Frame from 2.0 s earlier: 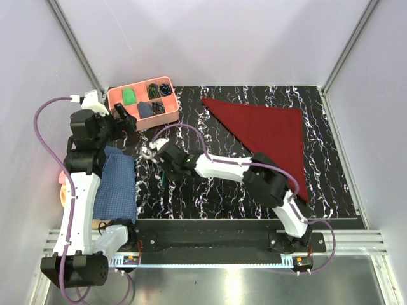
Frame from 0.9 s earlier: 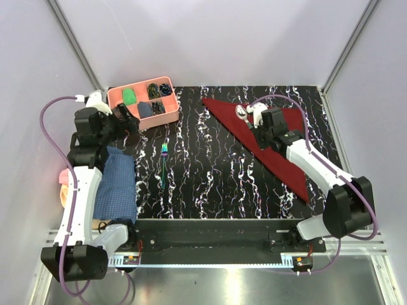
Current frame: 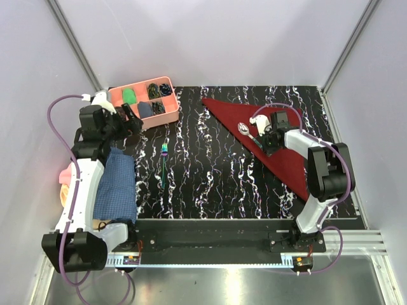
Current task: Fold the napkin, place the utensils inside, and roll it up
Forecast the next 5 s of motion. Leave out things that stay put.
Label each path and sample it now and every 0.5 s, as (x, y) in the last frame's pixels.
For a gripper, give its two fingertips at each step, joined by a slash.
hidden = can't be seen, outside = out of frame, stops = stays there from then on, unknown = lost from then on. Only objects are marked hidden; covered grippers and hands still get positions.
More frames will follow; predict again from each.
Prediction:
iridescent fork: (164, 165) (164, 165) (164, 165) (164, 165) (165, 165) (176, 166) (188, 169) (194, 171) (198, 173) (212, 173) (214, 175)
robot's left gripper: (121, 128)/(141, 121) (121, 128)/(141, 121) (138, 137)/(156, 133) (145, 162)/(163, 157) (157, 164)/(174, 157) (182, 162)/(198, 155) (190, 165)/(206, 159) (174, 174)/(192, 169) (188, 182)/(205, 178) (214, 184)/(229, 180) (189, 158)/(205, 154)
robot's right gripper: (266, 151)/(266, 151) (266, 150)/(272, 146) (260, 118)/(269, 115) (251, 128)/(258, 126) (248, 128)/(255, 125) (247, 129)/(254, 126) (235, 142)/(241, 141) (217, 162)/(223, 164) (211, 156)/(216, 159) (206, 145)/(212, 147) (222, 141)/(227, 142)

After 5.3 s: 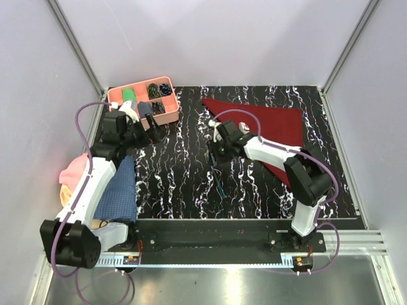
iridescent fork: (216, 176) (216, 176) (217, 175) (239, 158) (260, 141) (265, 133) (264, 135) (262, 135) stops
robot's left gripper: (148, 139)/(166, 134) (144, 145)/(162, 140) stops
robot's right gripper: (210, 164)/(216, 163) (211, 172)/(216, 170) (213, 168)/(213, 168) (221, 158)/(221, 158) (259, 131)/(259, 131) (258, 127)/(258, 127) (259, 130)/(259, 130) (257, 130)/(257, 130) (255, 133)/(258, 131) (260, 132)/(269, 132) (276, 180)/(284, 189)

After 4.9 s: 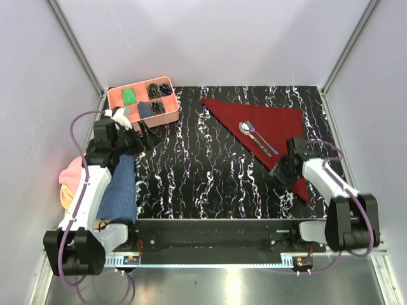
dark red cloth napkin: (270, 137) (270, 137) (270, 137) (269, 136) (269, 136) (268, 134) (264, 129) (259, 125) stops
robot's right gripper: (270, 178)/(279, 185) (297, 182)/(303, 194) (300, 186)/(303, 198) (299, 192)/(302, 203) (300, 195)/(301, 198) (311, 178)/(311, 178) (281, 135)/(281, 135) (247, 117)/(247, 117) (240, 120)/(243, 122) (236, 112)/(246, 117) (248, 147)/(258, 152)

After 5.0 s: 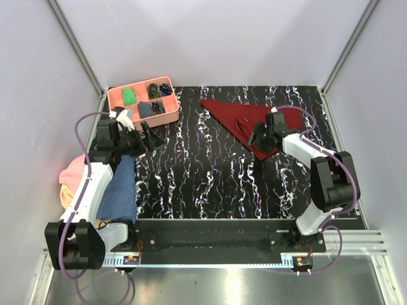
silver spoon with green handle: (253, 139) (253, 139) (253, 139) (252, 139) (251, 140) hidden hidden (245, 176) stops
iridescent fork: (259, 136) (259, 136) (259, 136) (258, 137) (258, 138) (255, 156) (254, 166) (252, 173) stops
dark red cloth napkin: (258, 125) (258, 125) (258, 125) (258, 126) (257, 128) (255, 146) (254, 156) (254, 163) stops
robot's left gripper: (148, 147)/(164, 142) (149, 147)/(164, 142) (149, 147)/(164, 142) (149, 147)/(164, 142) (149, 147)/(164, 142) (172, 155)/(189, 154) (213, 158)/(227, 159) (228, 149)/(239, 151) (230, 153)/(238, 154) (236, 153)/(237, 153) (233, 153)/(233, 153)
robot's right gripper: (247, 144)/(257, 149) (261, 155)/(270, 160) (262, 159)/(267, 163) (258, 155)/(264, 159) (256, 161)/(256, 161) (252, 196)/(252, 196) (250, 188)/(259, 193) (256, 180)/(266, 185) stops

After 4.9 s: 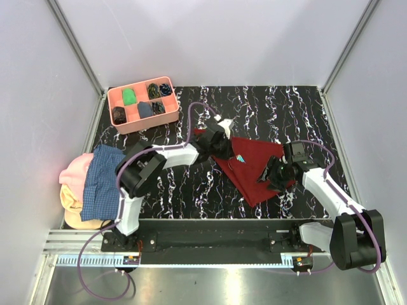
robot's left gripper: (234, 154)/(234, 154) (229, 155)/(229, 155) (223, 156)/(223, 156) (223, 156)/(223, 156) (223, 155)/(223, 155) (221, 156)/(222, 156) (220, 155)/(221, 155) (214, 146)/(223, 147) (198, 138)/(207, 136) (197, 136)/(205, 132) (202, 132)/(202, 132)
robot's right gripper: (257, 181)/(266, 187) (257, 183)/(266, 188) (269, 167)/(279, 173) (279, 154)/(291, 160) (280, 155)/(291, 161) (281, 164)/(293, 169) (284, 168)/(296, 174) (284, 163)/(296, 169) (271, 149)/(282, 154) (264, 159)/(275, 165) (250, 165)/(260, 169)

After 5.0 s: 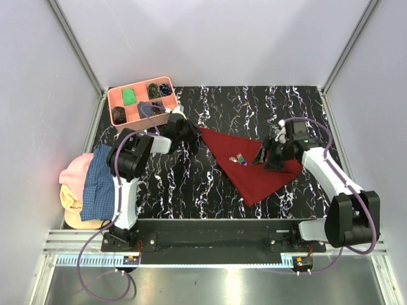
dark red cloth napkin: (254, 164) (252, 166) (251, 168) (254, 171) (258, 174) stops
robot's left gripper: (201, 132)/(202, 132) (196, 142)/(196, 142) (198, 142)/(198, 142) (239, 160)/(239, 160) (256, 186)/(256, 186) (260, 197)/(260, 197) (260, 196)/(269, 204) (229, 172)/(243, 181) (206, 173)/(221, 177) (214, 175)/(227, 177) (222, 178)/(230, 179)
robot's right gripper: (252, 163)/(262, 168) (217, 184)/(227, 186) (215, 171)/(226, 173) (243, 153)/(254, 159) (248, 156)/(259, 162) (248, 157)/(260, 163) (251, 159)/(263, 165) (254, 176)/(266, 183) (260, 200)/(271, 207) (266, 204)/(269, 207) (267, 206)/(268, 207)

